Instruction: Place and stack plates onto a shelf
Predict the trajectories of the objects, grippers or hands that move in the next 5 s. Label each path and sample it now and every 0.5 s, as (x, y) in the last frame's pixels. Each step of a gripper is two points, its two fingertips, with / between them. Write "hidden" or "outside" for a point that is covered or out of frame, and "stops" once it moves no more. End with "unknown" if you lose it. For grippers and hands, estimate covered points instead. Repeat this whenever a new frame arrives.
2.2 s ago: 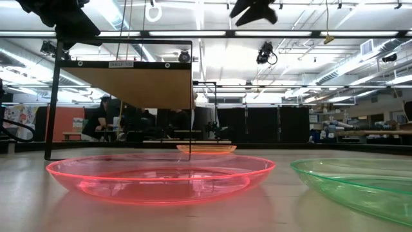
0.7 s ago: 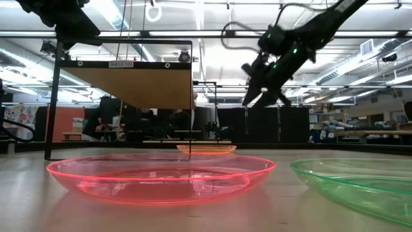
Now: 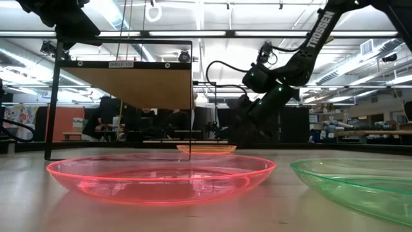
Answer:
orange translucent plate: (207, 149) (207, 149) (207, 149) (209, 149) (210, 150) (218, 128) (227, 99) (233, 74) (229, 62) (224, 51) (205, 50)
robot's right gripper: (228, 142)/(236, 148) (224, 144)/(232, 150) (226, 145)/(232, 150) (228, 147)/(230, 148) (229, 148)/(229, 148) (237, 131)/(237, 131) (246, 95)/(246, 95) (252, 80)/(252, 80) (246, 67)/(246, 67) (244, 63)/(244, 63) (226, 57)/(226, 57)

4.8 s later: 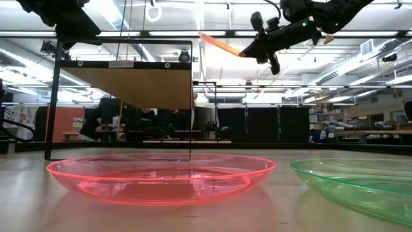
orange translucent plate: (221, 45) (187, 55) (174, 79) (173, 82) (173, 82) hidden hidden hidden hidden hidden hidden
robot's left gripper: (102, 44)/(100, 34) (102, 43)/(100, 34) (102, 44)/(100, 34) (102, 44)/(100, 34) (102, 44)/(100, 34) (102, 44)/(100, 34) (102, 44)/(100, 34) (102, 44)/(100, 34) (102, 44)/(100, 34) (119, 10)/outside outside
robot's right gripper: (239, 55)/(239, 55) (206, 64)/(206, 64) (192, 86)/(192, 87) (191, 87)/(192, 87) (191, 86)/(193, 87) (192, 85)/(195, 89) (202, 99)/(205, 102) (193, 95)/(197, 98) (194, 94)/(197, 97) (200, 98)/(203, 101) (235, 77)/(237, 78)

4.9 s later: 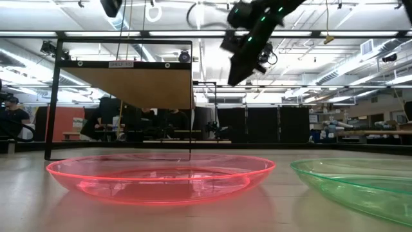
pink translucent plate: (161, 178) (161, 178) (161, 178) (161, 178) (161, 178) (161, 178) (161, 178) (159, 177) (151, 175) (142, 171) (126, 163)
robot's left gripper: outside outside outside (39, 42)/(53, 18) (62, 111)/(79, 103) (86, 138)/(106, 134) (85, 168)/(105, 168) (83, 173)/(102, 174) (86, 171)/(96, 171) (88, 170)/(89, 170) (86, 135)/(86, 135)
robot's right gripper: (229, 84)/(232, 86) (268, 59)/(270, 62) (291, 55)/(291, 59) stops

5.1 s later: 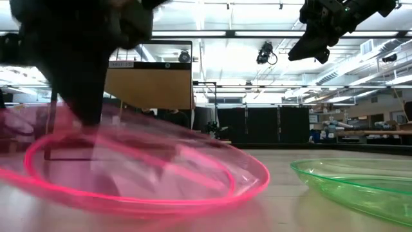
pink translucent plate: (122, 161) (177, 15) hidden hidden (141, 15) (122, 34) (124, 43) (127, 52) (128, 56) stops
robot's left gripper: (87, 120)/(88, 120) (99, 16)/(100, 15) outside outside (112, 15)/(112, 15) (97, 26)/(97, 26) (101, 28)/(102, 28) (112, 43)/(112, 43) (112, 52)/(113, 52) (112, 53)/(113, 52) (110, 56)/(114, 54)

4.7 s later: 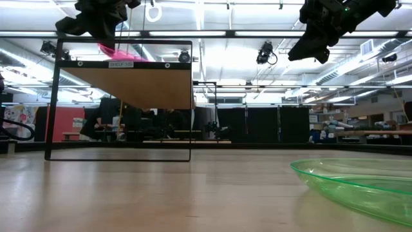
robot's left gripper: (111, 54)/(112, 53) (109, 57)/(116, 54) (108, 58)/(118, 54) (108, 59)/(118, 54) (108, 58)/(118, 53) (112, 51)/(121, 45) (143, 1)/outside outside outside outside outside
robot's right gripper: (288, 56)/(289, 59) (288, 56)/(289, 60) (287, 64)/(287, 67) (287, 63)/(287, 67) (298, 50)/(296, 55) (371, 41)/(363, 50) (392, 31)/(383, 43) (411, 38)/(393, 62) outside outside outside

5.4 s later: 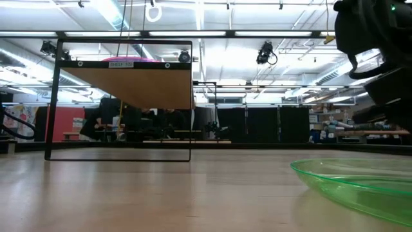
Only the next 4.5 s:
green translucent plate: hidden hidden hidden hidden hidden hidden (394, 23) (342, 13) (275, 4) (244, 6)
robot's right gripper: outside outside outside outside outside outside (372, 45)/(372, 45) (315, 39)/(315, 40) (260, 22)/(260, 22) (251, 27)/(251, 27)

